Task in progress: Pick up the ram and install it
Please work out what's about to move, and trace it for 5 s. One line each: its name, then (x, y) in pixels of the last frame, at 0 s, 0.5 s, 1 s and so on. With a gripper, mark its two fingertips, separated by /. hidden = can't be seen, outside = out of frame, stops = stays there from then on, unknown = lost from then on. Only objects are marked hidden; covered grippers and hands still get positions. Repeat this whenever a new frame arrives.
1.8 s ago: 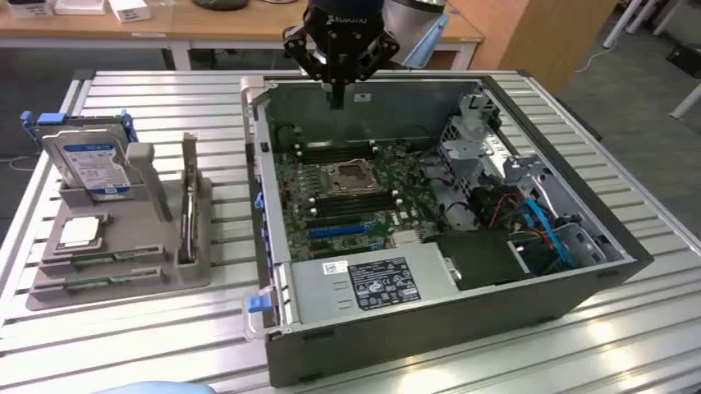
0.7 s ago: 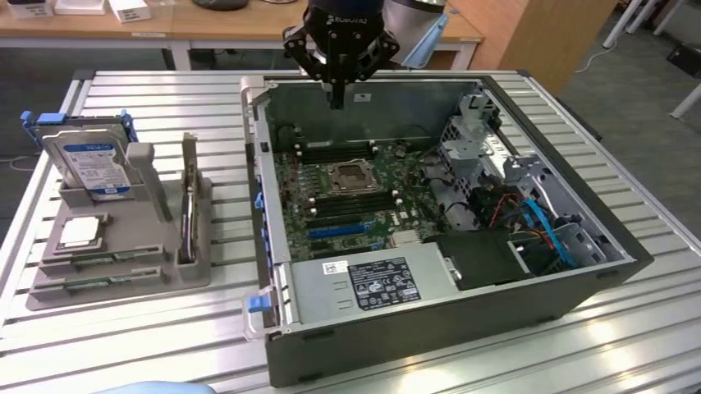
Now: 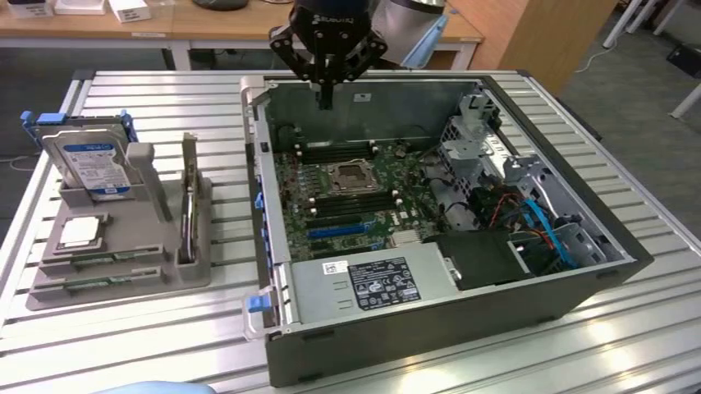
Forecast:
black two-finger gripper: (322, 108)/(330, 108) (304, 109)/(311, 109) (285, 110)/(292, 110) (263, 112)/(271, 112) (241, 114)/(249, 114) (222, 116)/(229, 116) (202, 118)/(209, 118) (182, 120)/(189, 120) (162, 122)/(170, 122) (142, 123)/(150, 123) (120, 126)/(128, 126)

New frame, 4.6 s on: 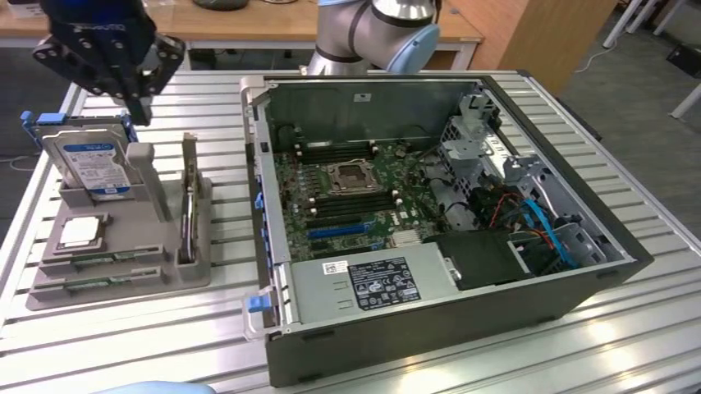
black two-finger gripper: (138, 124)/(146, 124) (116, 126)/(123, 126) (93, 128)/(101, 128) (68, 131)/(76, 130) (63, 131)/(72, 130) (61, 131)/(70, 130) stops

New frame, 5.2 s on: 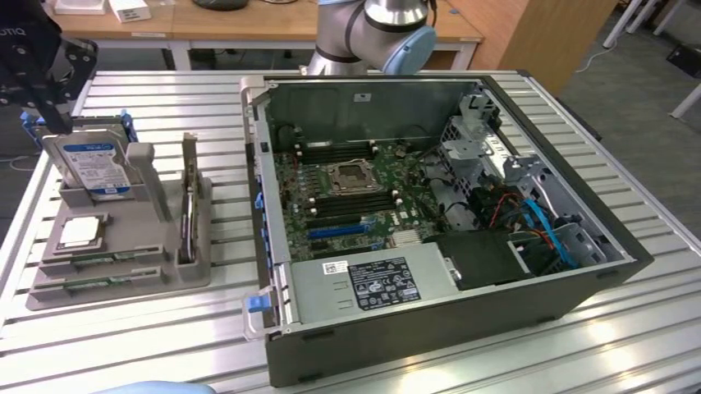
black two-finger gripper: (58, 134)/(66, 132) (59, 135)/(67, 134) (61, 136)/(69, 135) (63, 138)/(70, 137) (64, 140)/(71, 138) (64, 142)/(72, 140) (65, 143)/(73, 141) stops

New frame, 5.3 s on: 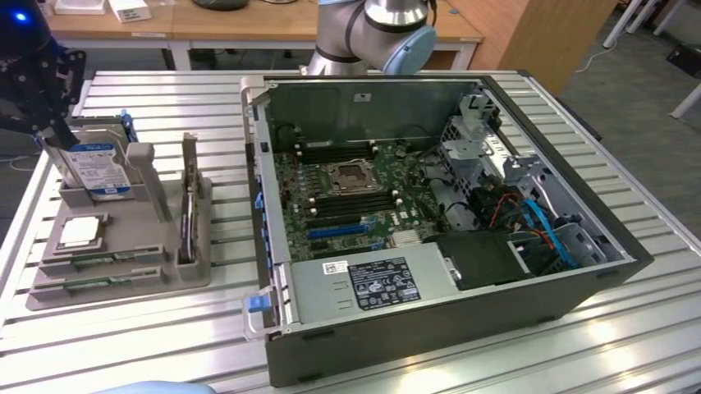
black two-finger gripper: (67, 148)/(72, 144) (66, 149)/(72, 145) (66, 150)/(71, 146) (65, 151)/(70, 146) (65, 152)/(69, 148) (63, 153)/(67, 149) (62, 154)/(66, 149) (61, 154)/(66, 150) (59, 161)/(63, 156) (57, 167)/(61, 162) (55, 173)/(59, 168)

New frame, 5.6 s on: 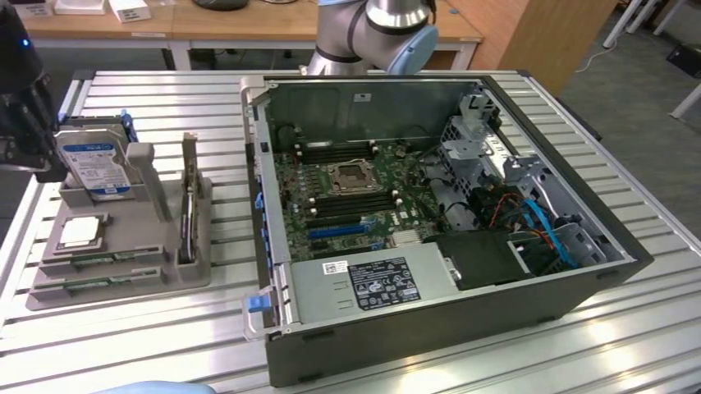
black two-finger gripper: (53, 181)/(56, 175) (49, 189)/(53, 184) (47, 198)/(51, 193) (46, 206)/(49, 201) (44, 215)/(47, 209) (44, 219)/(47, 214) (46, 222)/(50, 217) (49, 227)/(53, 221) (53, 232)/(57, 227) (58, 237)/(61, 232) (61, 243)/(64, 237)

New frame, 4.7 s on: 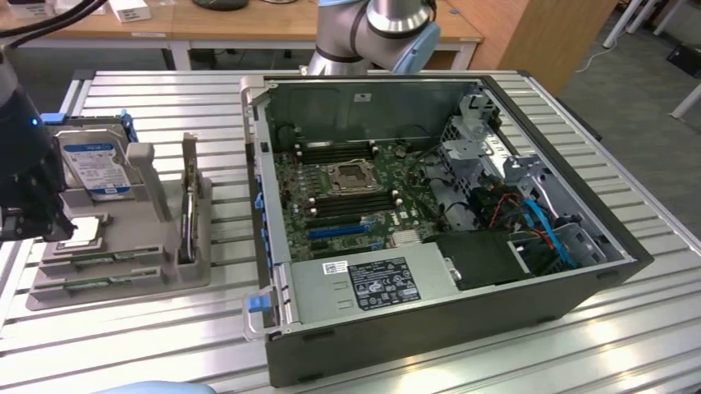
black two-finger gripper: (59, 240)/(62, 234) (63, 245)/(66, 239) (66, 249)/(69, 244) (68, 252)/(71, 246) (68, 252)/(71, 246) (68, 253)/(72, 246) (68, 255)/(73, 245) (68, 258)/(75, 245) (69, 262)/(77, 245) (72, 266)/(80, 248) (75, 269)/(84, 251)

